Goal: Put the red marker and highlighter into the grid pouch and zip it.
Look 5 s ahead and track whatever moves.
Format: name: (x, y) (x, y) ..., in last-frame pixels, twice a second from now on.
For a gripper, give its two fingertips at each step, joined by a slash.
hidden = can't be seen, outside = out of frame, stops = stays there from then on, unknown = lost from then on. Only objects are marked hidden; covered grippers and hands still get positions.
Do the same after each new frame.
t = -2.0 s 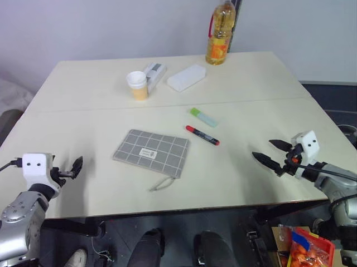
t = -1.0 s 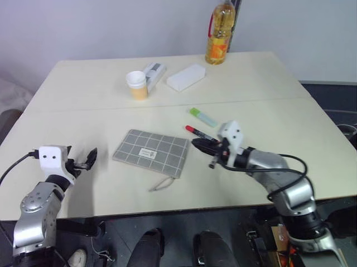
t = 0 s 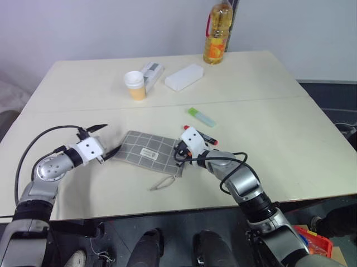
gray grid pouch: (150, 153) (150, 153) (153, 153) (157, 151) (162, 149) (156, 146) (151, 147) (152, 148) (151, 146) (151, 146) (147, 144)
left gripper: (108, 125)/(122, 145) (113, 126)/(120, 148) (115, 129)/(121, 150) (131, 138)/(133, 151) (147, 147)/(145, 152) (141, 152)/(140, 156) (136, 152)/(139, 164) (128, 157)/(134, 171) (124, 155)/(127, 170) (135, 156)/(135, 166) (136, 154)/(135, 159)
right gripper: (173, 149)/(175, 146) (173, 148)/(176, 146) (173, 147)/(175, 145) (172, 144)/(174, 141) (171, 141)/(173, 138) (176, 139)/(178, 136) (174, 140)/(176, 137) (174, 148)/(176, 146) (172, 149)/(174, 147) (172, 149)/(174, 146) (172, 145)/(178, 140)

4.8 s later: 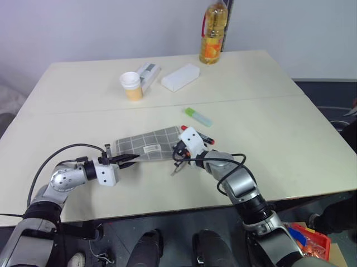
gray grid pouch: (151, 145) (142, 142) (142, 132) (148, 132) (150, 136) (162, 125) (159, 124) (156, 123) (153, 122) (155, 123) (158, 123)
red marker: (198, 135) (198, 135) (198, 135) hidden hidden (199, 135) (200, 133) (200, 132) (200, 128) (197, 126) (195, 128)
left gripper: (140, 155)/(138, 161) (130, 152)/(130, 157) (126, 142)/(128, 145) (133, 142)/(135, 145) (140, 145)/(143, 148) (148, 133)/(151, 136) (145, 133)/(148, 135) (141, 132)/(144, 135) (138, 131)/(141, 134) (139, 132)/(142, 135) (142, 134)/(145, 137)
right gripper: (172, 149)/(174, 146) (172, 140)/(183, 130) (170, 137)/(186, 126) (175, 129)/(184, 123) (170, 135)/(174, 132) (149, 143)/(151, 140) (169, 141)/(172, 137) (188, 140)/(193, 134) (205, 136)/(210, 130) (203, 133)/(207, 127) (201, 135)/(206, 129)

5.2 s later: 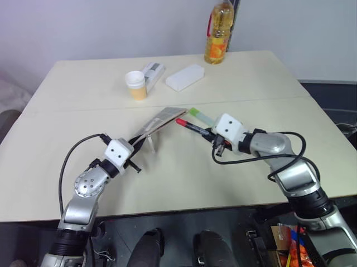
gray grid pouch: (158, 123) (161, 129) (164, 134) (166, 140) (159, 131) (151, 122) (154, 121) (165, 123) (168, 128) (174, 140) (179, 136)
red marker: (195, 128) (194, 131) (189, 134) (184, 137) (170, 131) (159, 121) (161, 119) (171, 122) (177, 126) hidden hidden
green highlighter: (203, 117) (203, 117) (203, 117) (203, 117) (203, 117) (202, 117) (204, 118) (200, 126) (198, 133) (189, 146) hidden
left gripper: (143, 135)/(146, 137) (146, 139)/(149, 142) (151, 143)/(153, 147) (156, 148)/(157, 152) (146, 139)/(148, 142) (138, 131)/(140, 134) (140, 129)/(143, 132) (149, 131)/(152, 134) (154, 137)/(157, 140) (166, 149)/(167, 152) (170, 143)/(171, 147)
right gripper: (201, 135)/(206, 129) (197, 136)/(202, 129) (189, 137)/(193, 131) (181, 138)/(185, 132) (198, 136)/(201, 120) (202, 126)/(207, 116) (210, 128)/(216, 120) (206, 136)/(212, 127) (204, 141)/(209, 132) (197, 150)/(198, 141) (194, 152)/(195, 135)

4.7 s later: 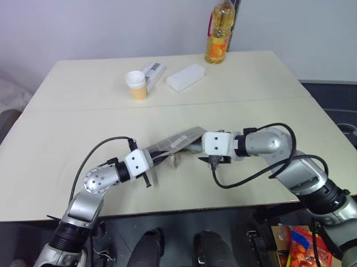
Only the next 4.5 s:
gray grid pouch: (175, 143) (181, 131) (187, 119) (189, 113) (186, 115) (186, 116) (189, 117) (185, 120) (180, 128) (173, 137)
red marker: hidden hidden hidden (197, 107) (192, 110) (193, 111) (197, 112) (194, 115) hidden hidden
left gripper: (169, 151)/(170, 155) (170, 139)/(172, 142) (171, 126)/(175, 130) (170, 120)/(174, 123) (166, 122)/(170, 124) (165, 122)/(170, 125) (168, 123)/(172, 126) (165, 125)/(168, 128) (160, 132)/(163, 135) (143, 141)/(154, 151)
right gripper: (198, 158)/(199, 137) (191, 148)/(193, 133) (184, 137)/(187, 129) (189, 124)/(192, 121) (208, 113)/(210, 110) (191, 127)/(198, 120) (174, 132)/(181, 124) (198, 118)/(200, 115) (220, 117)/(222, 114) (223, 139)/(232, 129)

